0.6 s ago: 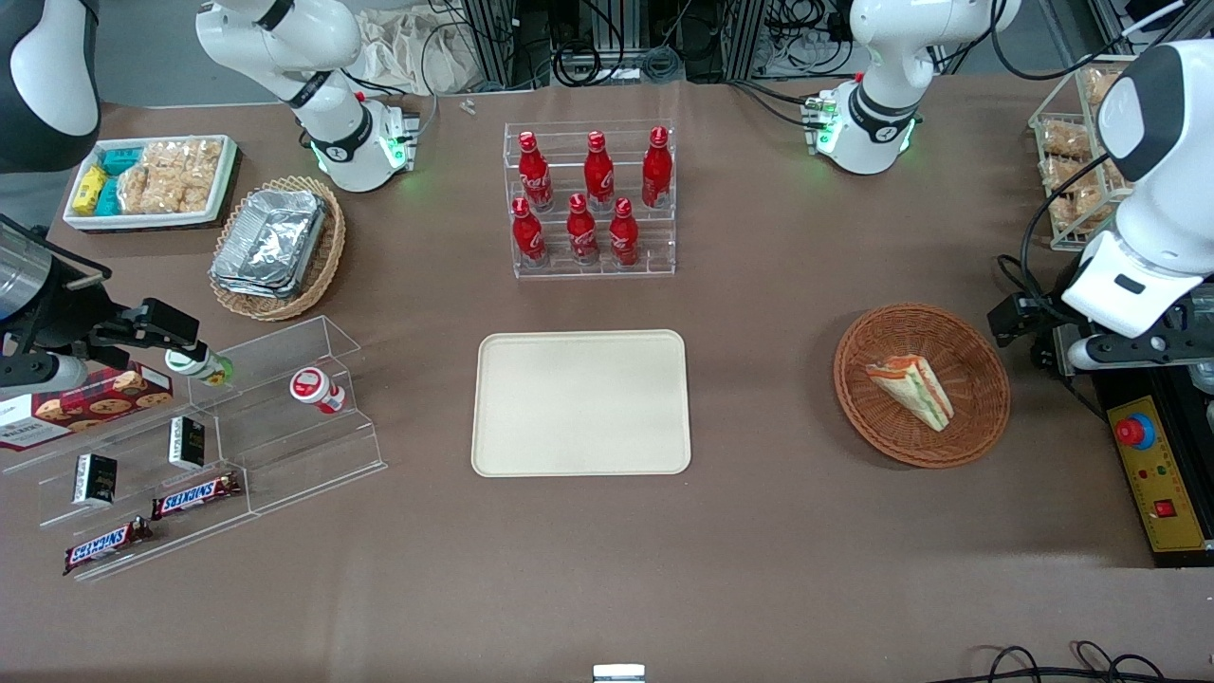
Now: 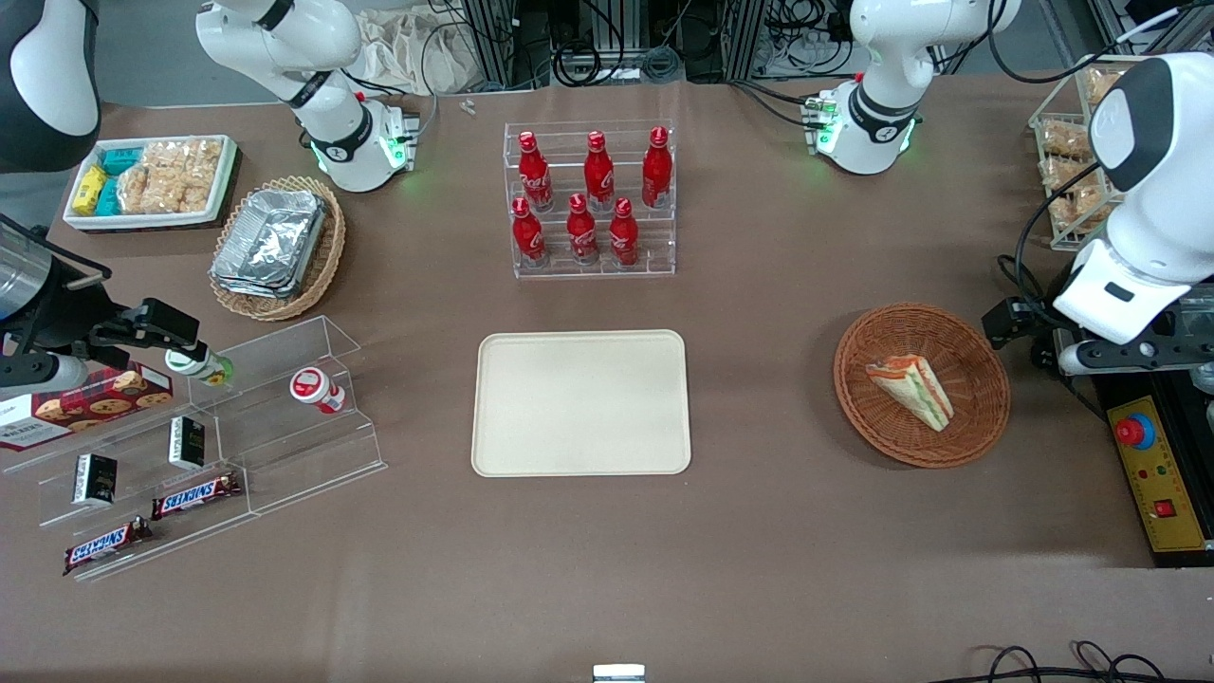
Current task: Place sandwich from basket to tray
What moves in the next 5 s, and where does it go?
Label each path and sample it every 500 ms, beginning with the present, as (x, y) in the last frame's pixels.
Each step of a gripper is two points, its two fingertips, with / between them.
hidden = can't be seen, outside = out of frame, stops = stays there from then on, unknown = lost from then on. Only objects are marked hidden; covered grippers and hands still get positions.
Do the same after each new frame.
wrapped triangular sandwich: (912, 389) (912, 389) (912, 389) (912, 389) (912, 390) (926, 382) (921, 367) (867, 359) (768, 374) (677, 385) (663, 399)
gripper: (993, 345)/(1067, 339) (955, 341)/(1018, 333) (922, 368)/(971, 347) (903, 391)/(945, 365) (898, 394)/(928, 371) (917, 390)/(926, 382) (945, 365)/(956, 356) (855, 352)/(871, 346) (748, 341)/(767, 342) (665, 356)/(682, 359) (648, 380)/(668, 384)

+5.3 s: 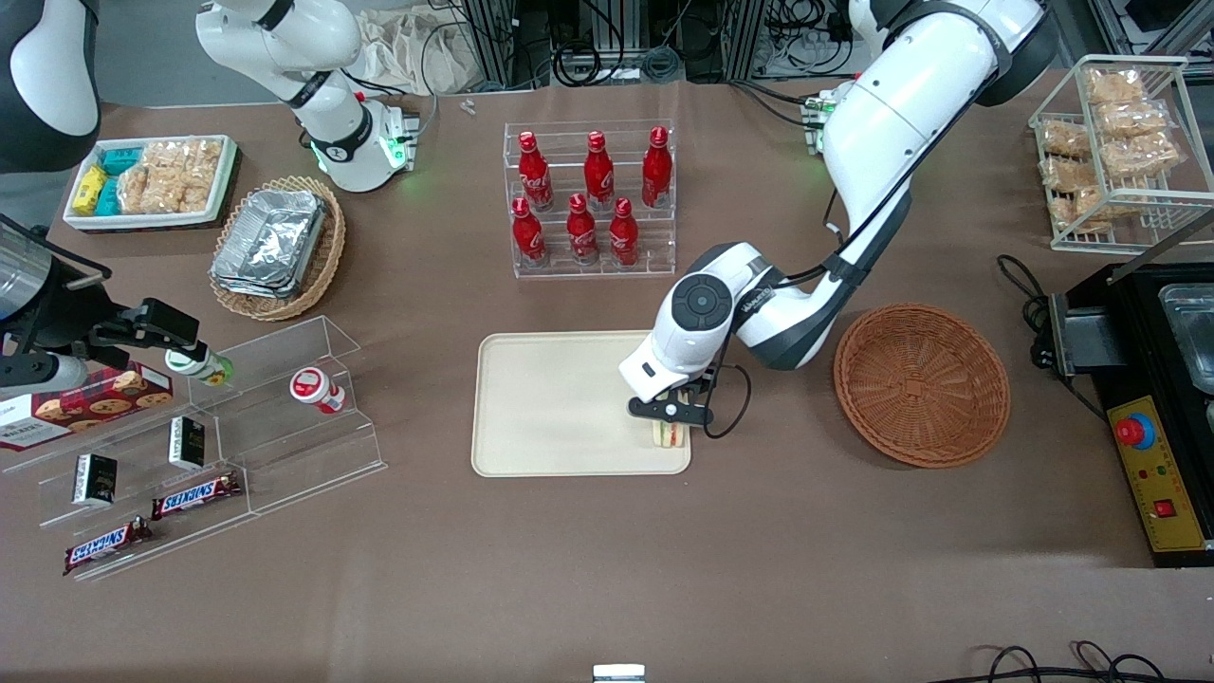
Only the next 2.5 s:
gripper: (653, 390)/(677, 393) (670, 395)/(724, 396) (784, 362)/(848, 363) (928, 336)/(1003, 334) (970, 333)/(1046, 326) (1008, 335)/(1084, 323)

